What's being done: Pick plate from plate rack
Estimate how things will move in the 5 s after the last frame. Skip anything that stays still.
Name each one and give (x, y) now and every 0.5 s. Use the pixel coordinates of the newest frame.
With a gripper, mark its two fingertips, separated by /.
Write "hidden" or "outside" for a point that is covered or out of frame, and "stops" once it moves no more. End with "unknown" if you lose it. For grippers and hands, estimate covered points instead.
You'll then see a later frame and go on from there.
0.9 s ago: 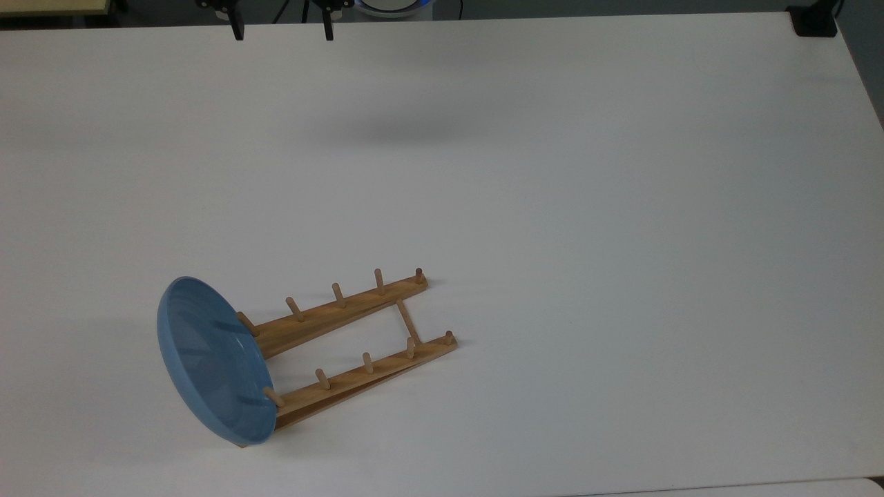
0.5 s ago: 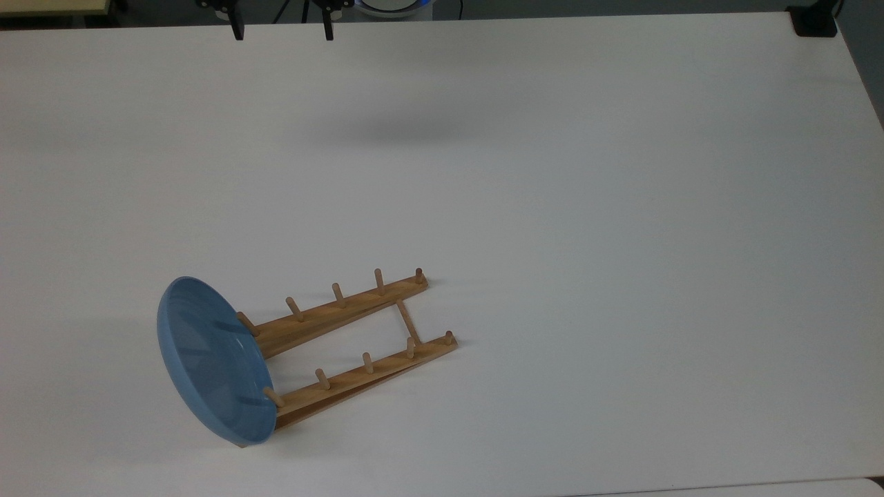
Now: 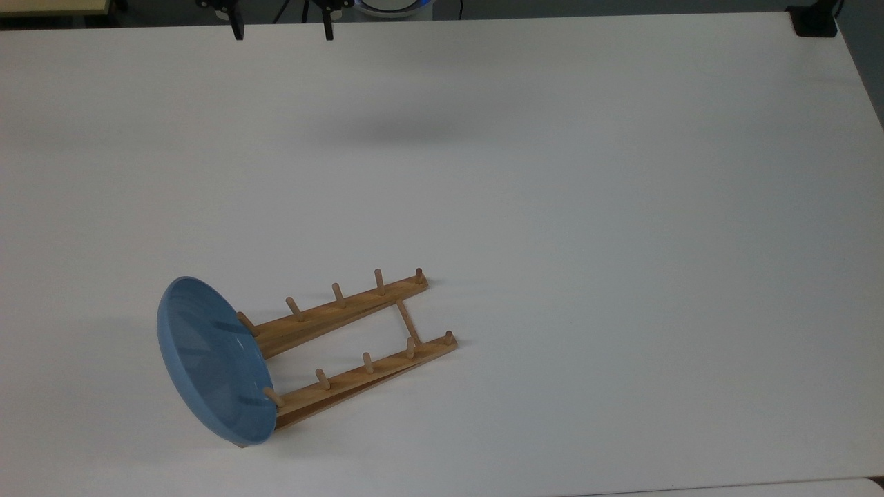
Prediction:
gripper: (244, 37)/(325, 38) (240, 36)/(321, 38) (238, 33)/(319, 34) (228, 43)/(312, 39) (162, 109)/(254, 122) (127, 174)/(208, 196) (128, 230)/(201, 259) (137, 253)/(204, 285) (146, 269)/(195, 296) (164, 285)/(173, 290) (163, 286)/(168, 289)

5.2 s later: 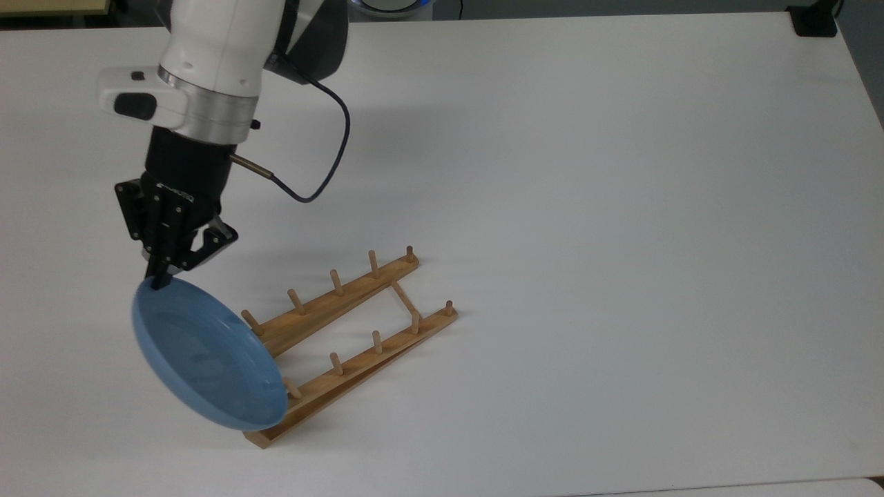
blue plate: (209, 352) (144, 322) (139, 278) (288, 133) (333, 82) (347, 123) (358, 155) stops
gripper: (155, 284)/(160, 287) (91, 241)/(96, 244) (98, 201)/(102, 204) (219, 91)/(224, 93) (267, 62)/(272, 61) (283, 131)/(288, 130) (296, 159)/(300, 158) (280, 165)/(310, 158) (232, 82)/(297, 87) outside (240, 3)/(317, 7)

